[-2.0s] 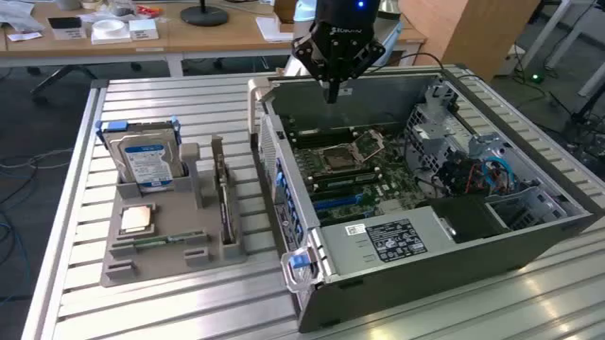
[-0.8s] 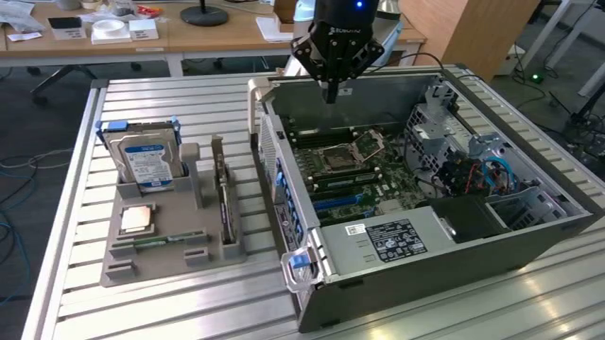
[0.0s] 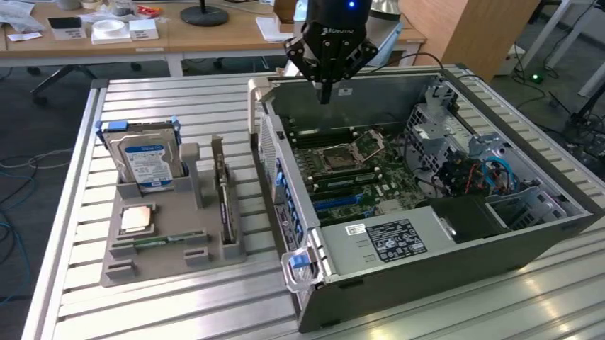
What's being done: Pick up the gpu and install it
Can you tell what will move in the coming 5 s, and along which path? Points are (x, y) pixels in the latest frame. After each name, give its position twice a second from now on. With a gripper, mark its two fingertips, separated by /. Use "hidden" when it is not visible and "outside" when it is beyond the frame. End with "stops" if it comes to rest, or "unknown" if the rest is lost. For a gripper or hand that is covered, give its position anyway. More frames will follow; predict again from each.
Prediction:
gripper: (322, 101)/(321, 101) (316, 101)/(316, 102) (310, 102)/(309, 102) (303, 103)/(303, 103) (296, 104)/(296, 104) (289, 104)/(288, 104) (281, 105)/(280, 105) (272, 106)/(272, 106) (263, 107)/(263, 107) (255, 108)/(255, 108) (249, 108)/(249, 108)

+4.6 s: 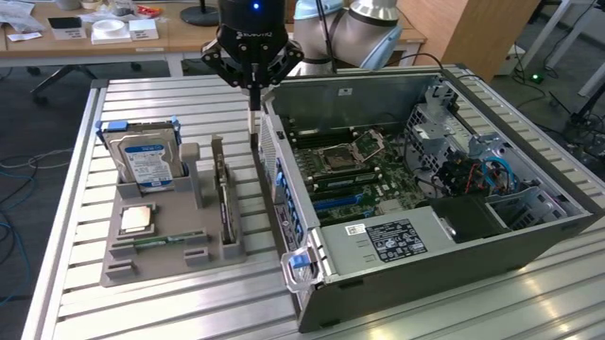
gripper: (254, 108)/(253, 108) (248, 108)/(248, 109) (242, 109)/(242, 109) (234, 110)/(234, 110) (227, 111)/(226, 111) (219, 113)/(219, 113) (216, 113)/(215, 113) stops

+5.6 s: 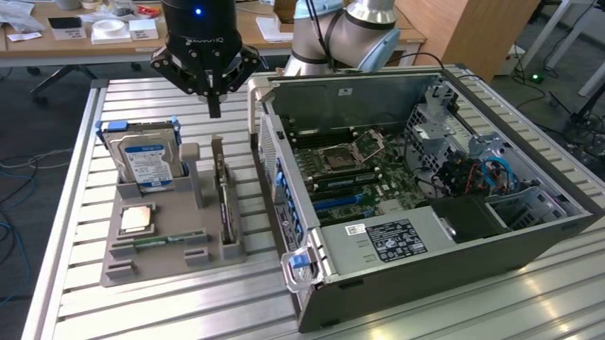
gripper: (215, 115)/(214, 115) (215, 116)/(214, 116) (215, 117)/(215, 117) (215, 118)/(214, 118) (214, 119)/(214, 120) (214, 122)/(214, 122) (213, 125)/(213, 125) (213, 129)/(212, 129) (212, 133)/(211, 133) stops

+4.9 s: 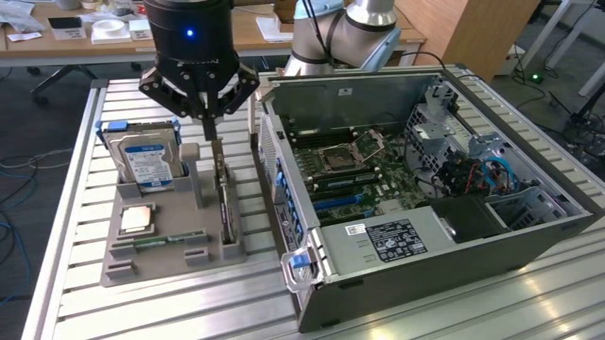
gripper: (211, 138)/(210, 138) (209, 139)/(209, 139) (209, 139)/(208, 139) (209, 139)/(208, 139) (209, 139)/(208, 139) (214, 138)/(203, 139) (219, 138)/(198, 139) (219, 141)/(199, 143) (220, 146)/(199, 148) (220, 151)/(200, 152) (220, 154)/(201, 155)

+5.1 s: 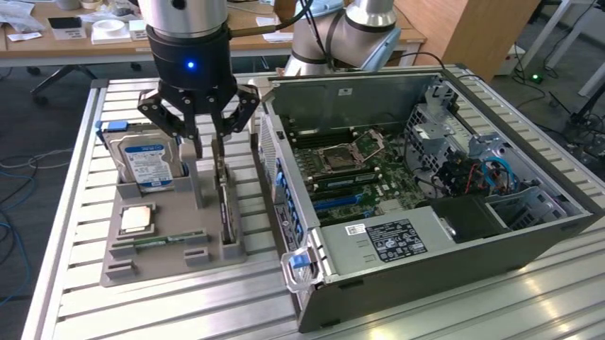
gripper: (220, 154)/(201, 155) (220, 154)/(201, 155) (223, 153)/(198, 155) (223, 157)/(199, 159) (224, 161)/(199, 164) (224, 166)/(200, 168) (225, 170)/(201, 172) (225, 174)/(202, 176) (226, 178)/(202, 180) stops

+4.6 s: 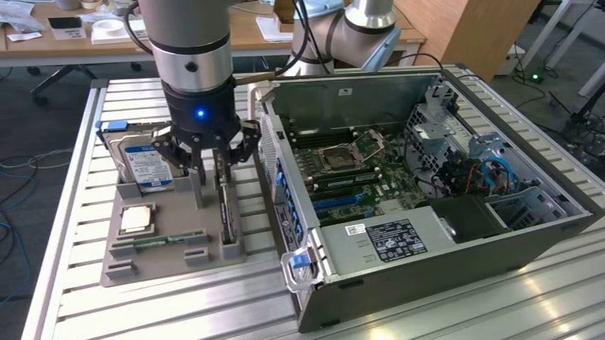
gripper: (227, 179)/(204, 182) (229, 182)/(206, 184) (230, 185)/(207, 188) (231, 189)/(208, 191) (231, 193)/(210, 195) (233, 194)/(211, 196) (234, 197)/(212, 199) stops

